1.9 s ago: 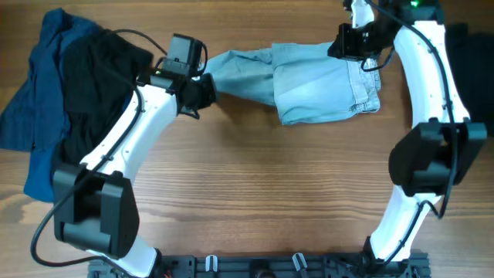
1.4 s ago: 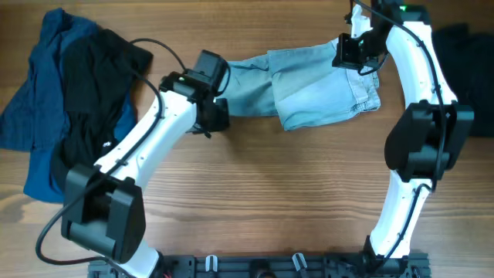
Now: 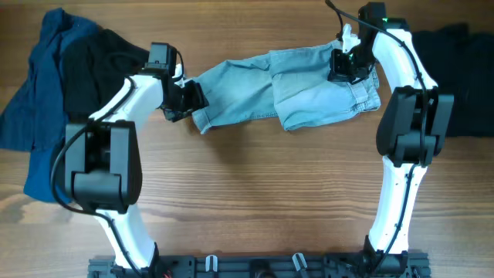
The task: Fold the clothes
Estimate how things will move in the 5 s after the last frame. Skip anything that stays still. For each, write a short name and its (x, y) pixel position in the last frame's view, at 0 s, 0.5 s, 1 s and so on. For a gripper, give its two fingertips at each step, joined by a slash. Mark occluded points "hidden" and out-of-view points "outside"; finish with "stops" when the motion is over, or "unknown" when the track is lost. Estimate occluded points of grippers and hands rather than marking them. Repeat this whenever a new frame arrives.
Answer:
light blue denim shorts: (293, 86) (293, 86) (296, 85) (319, 87) (324, 84) (320, 82) (315, 85) (316, 86) (316, 86) (316, 86) (323, 85)
robot's left gripper: (191, 112)/(208, 104) (198, 106)/(198, 106) (218, 68)/(218, 68) (299, 64)/(299, 64) (325, 58)/(325, 58) (342, 69)/(347, 70) (328, 78)/(358, 87) (239, 53)/(274, 49) (218, 69)/(253, 65) stops
robot's right gripper: (330, 78)/(330, 78) (330, 79)/(330, 79) (328, 80)/(328, 80) (325, 75)/(328, 76) (375, 53)/(387, 57) (369, 70)/(378, 73) (358, 67)/(367, 71) (316, 64)/(330, 72) (305, 75)/(324, 85) (323, 90)/(324, 90) (359, 75)/(379, 83)

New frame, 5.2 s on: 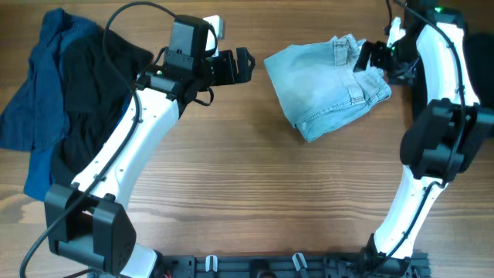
light blue denim shorts: (326, 85) (326, 85) (325, 84) (324, 84) (327, 81) (343, 71) (403, 42) (467, 44) (464, 55) (462, 66) (459, 77)
robot's right gripper: (356, 69)/(388, 80) (367, 56)/(400, 62) (368, 74)/(395, 96) (338, 89)/(361, 113) (347, 91)/(349, 92) (376, 54)/(378, 56) (435, 20)/(438, 23) outside outside outside outside

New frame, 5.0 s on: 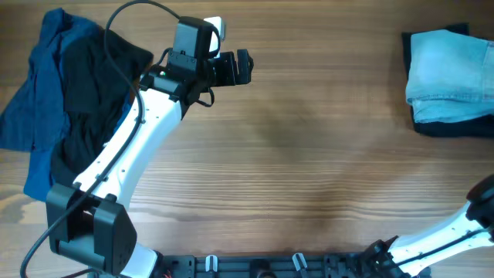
robot's left gripper: (216, 65)/(252, 63) (216, 65)/(252, 63) (216, 64)/(252, 63) (216, 62)/(252, 61) (214, 63)/(251, 64) (169, 59)/(213, 58) (147, 90)/(194, 88) (145, 94)/(192, 93) (150, 110)/(197, 109) (113, 70)/(163, 73) (110, 126)/(154, 128)
robot's right gripper: outside outside outside (476, 82)/(476, 82) outside outside (387, 12)/(420, 5) stops

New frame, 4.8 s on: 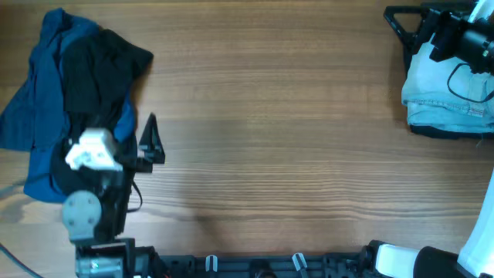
robot's left gripper: (105, 114)/(151, 115) (118, 136)/(160, 138) (126, 147)/(165, 147) stops
robot's right gripper: (386, 11)/(419, 6) (386, 11)/(419, 6) (386, 11)/(419, 6) (386, 11)/(419, 6) (388, 10)/(424, 4) (362, 48)/(415, 3) (339, 126)/(385, 106) (342, 143)/(384, 133) (345, 146)/(389, 137) stops

